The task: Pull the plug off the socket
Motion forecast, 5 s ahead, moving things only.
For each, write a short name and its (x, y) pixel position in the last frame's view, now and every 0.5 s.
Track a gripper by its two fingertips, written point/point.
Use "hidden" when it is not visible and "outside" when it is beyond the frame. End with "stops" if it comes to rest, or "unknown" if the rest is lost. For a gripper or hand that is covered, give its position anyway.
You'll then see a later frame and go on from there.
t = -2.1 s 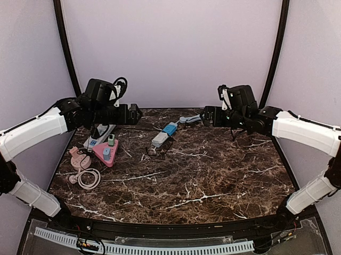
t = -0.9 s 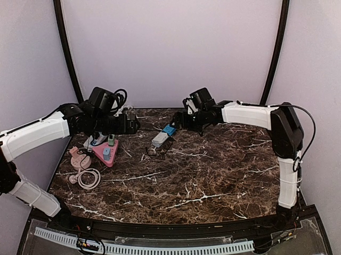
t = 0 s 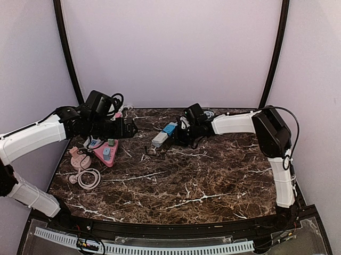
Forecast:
grey-blue power strip: (165, 136) (165, 136) (165, 136) (165, 136) (165, 136) (165, 136) (165, 136) (165, 136) (167, 139) (168, 151) (168, 158)
bright blue plug adapter: (169, 129) hidden hidden (169, 129) (169, 129) (170, 129) (170, 129) (170, 130) (171, 133) (173, 145) (172, 151)
white plug adapter: (160, 139) (160, 139) (160, 139) (160, 139) (160, 139) (160, 139) (159, 137) (158, 137) (160, 140) (161, 152) (162, 160)
thin black cable: (155, 142) (148, 142) (140, 143) (140, 148) stops
robot's left gripper: (117, 133)/(137, 130) (112, 132)/(132, 127) (105, 129)/(123, 122) (132, 119)/(148, 115) (155, 126)/(169, 128) (156, 135)/(170, 141) (156, 136)/(163, 139) (158, 134)/(160, 135) (161, 138)/(164, 139) (161, 151)/(164, 152) (161, 161)/(164, 161)
robot's right gripper: (168, 142)/(172, 143) (168, 139)/(169, 139) (146, 146)/(146, 146) (155, 161)/(167, 158) (188, 138)/(201, 140) (191, 138)/(204, 141) (191, 138)/(204, 142) (192, 139)/(204, 143) (188, 140)/(199, 145) (186, 141)/(195, 147) (179, 153)/(188, 159)

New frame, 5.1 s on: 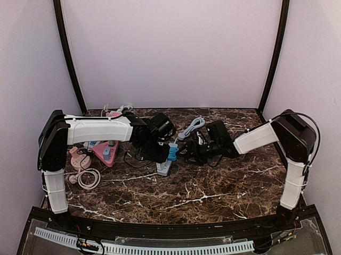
bright blue plug adapter: (172, 153) (172, 153) (172, 153) (172, 153) (172, 153) (172, 153) (172, 153) (171, 148) (179, 135) (210, 129) (231, 138)
white plug adapter: (162, 163) (162, 163) (162, 163) (162, 163) (162, 163) (162, 163) (162, 163) (162, 163) (162, 163) (164, 163) (169, 164)
robot's left gripper: (161, 161)/(164, 161) (161, 161)/(164, 162) (161, 162)/(164, 162) (161, 162)/(164, 162) (161, 162)/(164, 162) (161, 162)/(164, 162) (161, 162)/(164, 162) (161, 162)/(164, 163) (161, 162)/(164, 163) (163, 162)/(166, 162) (171, 163)/(174, 163)
robot's right gripper: (176, 154)/(184, 161) (172, 154)/(178, 159) (171, 154)/(175, 159) (170, 153)/(172, 156) (170, 154)/(171, 156) (171, 154)/(171, 156) (171, 154)/(172, 156) (169, 146)/(170, 148) (175, 138)/(175, 140) (210, 128)/(213, 129) (234, 140)/(237, 140)

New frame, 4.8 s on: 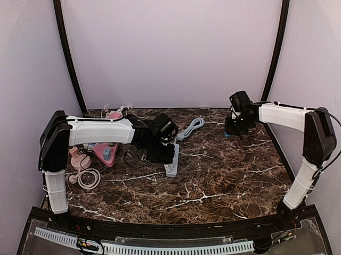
bright blue plug adapter: (229, 132) (234, 144) (228, 146) stops
white plug adapter: (168, 164) (170, 165) (170, 165) (170, 165) (169, 165) (169, 165) (169, 165) (168, 164) (167, 164) (170, 158) (164, 139)
robot's left gripper: (169, 163)/(172, 163) (172, 164)/(174, 163) (171, 164)/(173, 164) (170, 164)/(172, 164) (169, 165)/(172, 164) (169, 165)/(171, 164) (167, 165)/(169, 164) (166, 164)/(168, 163) (165, 165)/(167, 163) (169, 161)/(170, 159) (164, 144)/(165, 143)
robot's right gripper: (227, 132)/(230, 132) (233, 141)/(238, 140) (219, 143)/(228, 141) (186, 143)/(190, 144) (171, 152)/(172, 153) (173, 157)/(173, 158) (173, 156)/(173, 156) (172, 156)/(172, 156) (171, 156)/(172, 156) (170, 158)/(170, 158) (175, 149)/(177, 149)

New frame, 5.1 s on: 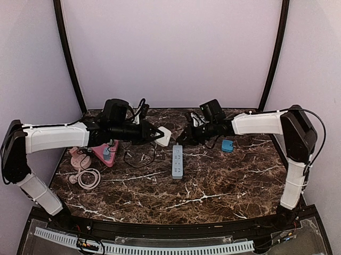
white plug adapter: (163, 137) hidden (168, 124) (168, 125) (168, 126) (172, 128) (190, 136) (211, 158) (223, 160) stops
robot's left gripper: (161, 137)/(163, 136) (160, 131)/(162, 134) (171, 130)/(172, 132) (170, 125)/(171, 127) (170, 127)/(171, 129) (165, 120)/(172, 135) (161, 124)/(170, 143) (149, 128)/(167, 145) (138, 136)/(157, 141) (118, 135)/(137, 132) (103, 144)/(116, 143)
robot's right gripper: (176, 141)/(178, 142) (178, 119)/(182, 123) (173, 122)/(179, 128) (173, 125)/(176, 129) (173, 128)/(174, 130) (175, 127)/(176, 129) (196, 136)/(197, 138) (215, 158)/(216, 159) (227, 157)/(230, 161) (230, 153)/(237, 161) (227, 148)/(236, 154)

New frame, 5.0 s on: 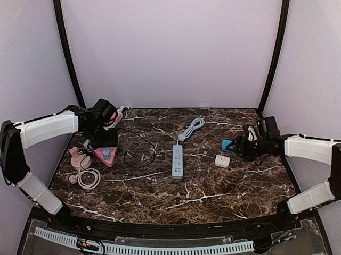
pink triangular socket: (107, 152) (107, 152) (109, 152) (125, 154) (137, 156) (141, 156) (143, 156) (143, 155) (142, 155) (143, 156) (145, 159)
small pale blue charger: (107, 154) (107, 154) (110, 154) (124, 156) (136, 158) (139, 158) (140, 159) (139, 158) (135, 156) (127, 150) (115, 140)
small green charger: hidden hidden hidden (137, 142) (139, 142) (142, 141) (140, 142) (139, 141) (139, 141) (141, 142) (147, 145)
thin black cable: (140, 148) (140, 148) (141, 146) (151, 144) (158, 143) (159, 142) (158, 142) (157, 142) (156, 142) (158, 143) (160, 144)
robot's left gripper: (103, 145)/(116, 144) (103, 153)/(112, 153) (106, 153)/(112, 153) (122, 155)/(127, 155) (135, 157)/(141, 156) (137, 158)/(142, 157) (137, 159)/(142, 157) (137, 160)/(141, 158) (132, 151)/(137, 148) (118, 154)/(123, 152) (109, 139)/(114, 137)
robot's right gripper: (226, 148)/(236, 154) (219, 148)/(229, 153) (205, 149)/(215, 154) (178, 146)/(187, 151) (160, 147)/(169, 153) (150, 149)/(158, 155) (144, 153)/(151, 157) (145, 154)/(149, 157) (146, 154)/(150, 156) (146, 154)/(151, 157) (149, 157)/(155, 161)

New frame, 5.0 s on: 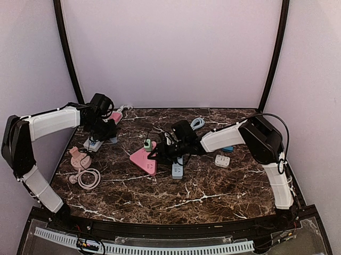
pink triangular socket: (145, 159) (144, 159) (143, 158) (143, 158) (143, 157) (143, 156) (143, 156) (141, 155) (138, 155) (139, 154) (143, 155)
small pale blue charger: (113, 139) (124, 132) (132, 133) (132, 134) (132, 134) hidden hidden hidden hidden hidden hidden
small green charger: (148, 145) (146, 145) (145, 144) (144, 144) (142, 143) (142, 143) (142, 143) (140, 142) (137, 141) (134, 139) (132, 137)
thin black cable: (160, 144) (160, 144) (159, 143) (159, 143) (158, 143) (158, 143) (158, 143) (156, 142) (154, 142) (152, 140) (150, 139)
robot's left gripper: (110, 137)/(115, 136) (129, 130)/(133, 127) (129, 134)/(134, 130) (125, 135)/(132, 129) (127, 133)/(137, 128) (130, 143)/(143, 139) (134, 144)/(144, 142) (139, 142)/(144, 141) (135, 141)/(140, 140) (135, 137)/(139, 136) (121, 131)/(126, 130)
robot's right gripper: (149, 157)/(155, 161) (148, 157)/(153, 161) (148, 158)/(153, 161) (148, 157)/(152, 160) (148, 156)/(151, 158) (148, 156)/(151, 158) (147, 156)/(151, 158) (147, 155)/(151, 158) (144, 154)/(148, 156) (148, 153)/(152, 156) (149, 154)/(153, 157)

